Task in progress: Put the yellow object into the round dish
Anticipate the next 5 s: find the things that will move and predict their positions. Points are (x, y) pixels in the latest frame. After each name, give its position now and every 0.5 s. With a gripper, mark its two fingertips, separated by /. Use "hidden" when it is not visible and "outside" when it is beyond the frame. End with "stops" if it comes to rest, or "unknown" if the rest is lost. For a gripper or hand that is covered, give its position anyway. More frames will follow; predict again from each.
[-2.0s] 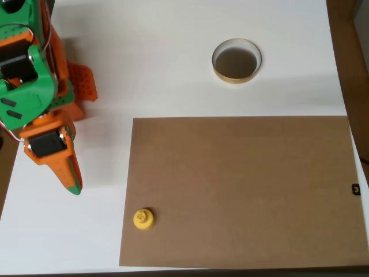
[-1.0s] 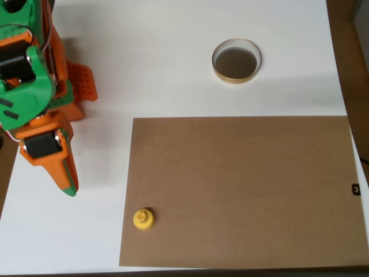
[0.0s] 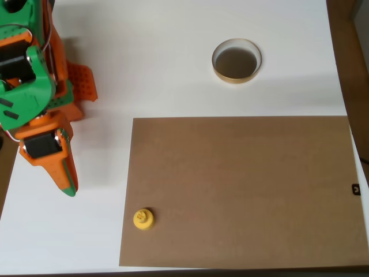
gripper: (76, 194)/(76, 194) (76, 194)/(76, 194) (76, 194)/(76, 194) (76, 194)/(76, 194) (76, 194)/(76, 194) (77, 193)/(77, 193) (75, 199)/(73, 205) (95, 192)/(94, 203) (96, 190)/(99, 210) (114, 188)/(132, 216) (124, 188)/(151, 221)

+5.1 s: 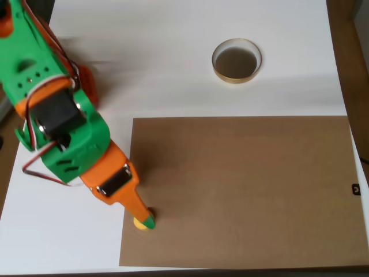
yellow peg: (144, 219) hidden hidden hidden hidden hidden (163, 144) (171, 98) (175, 63) (188, 54) (212, 52)
gripper: (125, 191)/(152, 225) (131, 203)/(155, 235) (135, 215)/(156, 242) (138, 216)/(149, 231) (143, 212)/(151, 222) (141, 211)/(148, 220) (161, 157)/(171, 160) (170, 97)/(182, 95) (166, 69)/(177, 65) (178, 59)/(189, 54) (209, 57)/(219, 51)

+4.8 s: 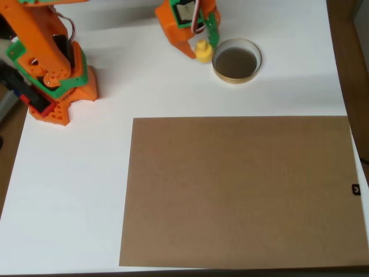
yellow peg: (204, 51) (225, 54) (233, 54) (236, 53) stops
gripper: (198, 58)/(208, 52) (220, 58)/(230, 54) (226, 58)/(236, 54) (228, 57)/(237, 53) (223, 61)/(248, 50) (210, 54)/(239, 37) (180, 85)/(210, 69) (144, 131)/(172, 128) (109, 176)/(120, 187) (88, 188)/(92, 200) (90, 187)/(92, 200)

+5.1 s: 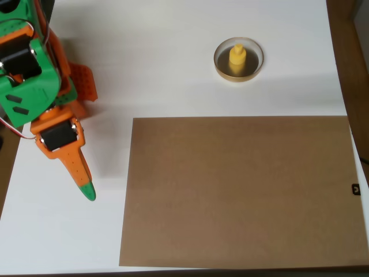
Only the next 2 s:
gripper: (91, 187)/(94, 200) (83, 191)/(82, 200) (76, 191)/(76, 191) stops

